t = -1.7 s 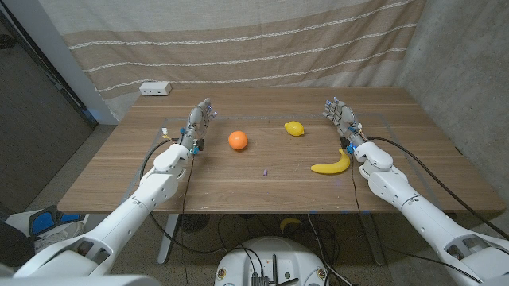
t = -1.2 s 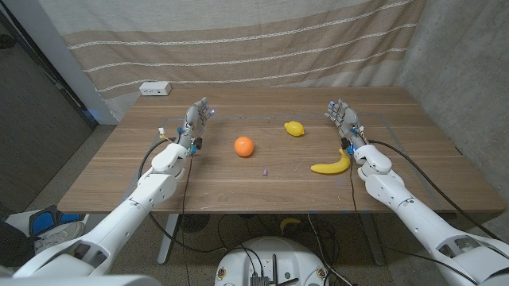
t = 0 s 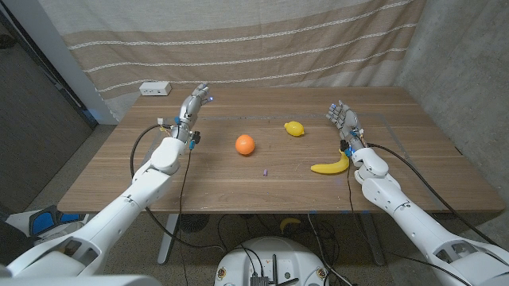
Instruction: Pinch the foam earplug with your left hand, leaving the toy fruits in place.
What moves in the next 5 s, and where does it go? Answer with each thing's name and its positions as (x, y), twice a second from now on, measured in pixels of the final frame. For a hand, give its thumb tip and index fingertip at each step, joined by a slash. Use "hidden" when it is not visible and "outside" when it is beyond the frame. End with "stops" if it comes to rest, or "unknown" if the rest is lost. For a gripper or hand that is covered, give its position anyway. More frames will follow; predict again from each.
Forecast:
left robot hand: (212, 98)/(205, 83) (218, 95)/(213, 80) (225, 91)/(222, 77) (233, 92)/(231, 78) (243, 98)/(241, 82) (250, 106)/(251, 89) (255, 115)/(259, 98) (259, 125)/(263, 108) (259, 132)/(265, 116) (256, 139)/(266, 125) (253, 146)/(266, 134)
right robot hand: (340, 101)/(332, 106) (339, 101)/(332, 105) (339, 100)/(332, 104) (339, 100)/(332, 104) (340, 101)/(332, 105) (342, 102)/(335, 106) (344, 104)/(337, 108) (346, 106)/(338, 109) stops

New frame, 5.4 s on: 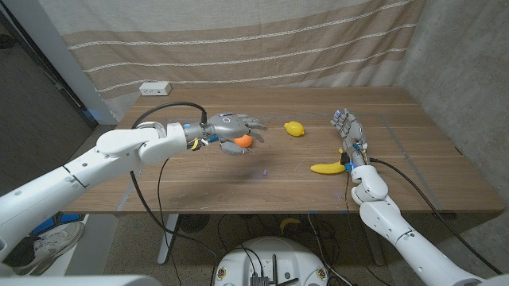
left robot hand: (250, 150)/(263, 141) (244, 156)/(260, 148) (244, 159)/(261, 151) (245, 163)/(261, 156) (245, 166)/(261, 160) (246, 167)/(262, 162) (247, 167)/(263, 163) (249, 168)/(264, 164) (252, 169)/(266, 165) (253, 169)/(267, 166) (256, 170)/(267, 168)

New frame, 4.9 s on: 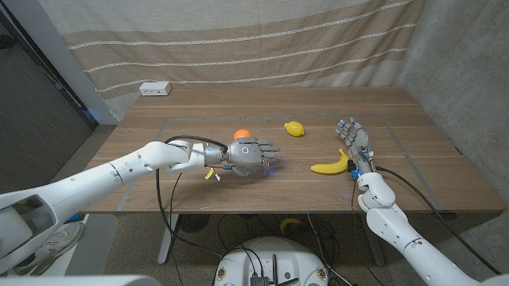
left robot hand: (255, 170)/(267, 168) (257, 171)/(267, 168) (258, 171)/(268, 170) (259, 171)/(268, 171) (261, 172)/(269, 172) (263, 171)/(270, 171) (265, 170)/(270, 169) (267, 169)/(271, 167) (268, 166)/(271, 163) (269, 163)/(272, 160) (273, 150)/(275, 146)

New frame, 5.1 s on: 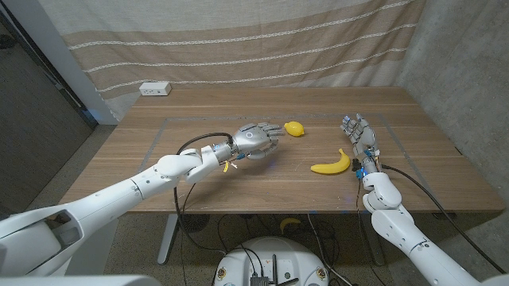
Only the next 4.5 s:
purple foam earplug: hidden (278, 135) (278, 127) (275, 121) (271, 118) (267, 119) (265, 118) (261, 115) (259, 111) (258, 107)
left robot hand: (274, 147)/(276, 143) (277, 137)/(278, 132) (278, 129)/(276, 125) (276, 122)/(274, 118) (271, 119)/(269, 115) (266, 117)/(264, 116) (264, 115)/(262, 114) (261, 113)/(259, 112) (259, 109)/(258, 110) (257, 105)/(256, 107)
right robot hand: (358, 114)/(347, 118) (358, 113)/(347, 117) (356, 111)/(345, 116) (355, 110)/(344, 114) (355, 108)/(344, 112) (354, 106)/(344, 110) (353, 105)/(343, 109) (352, 104)/(341, 108) stops

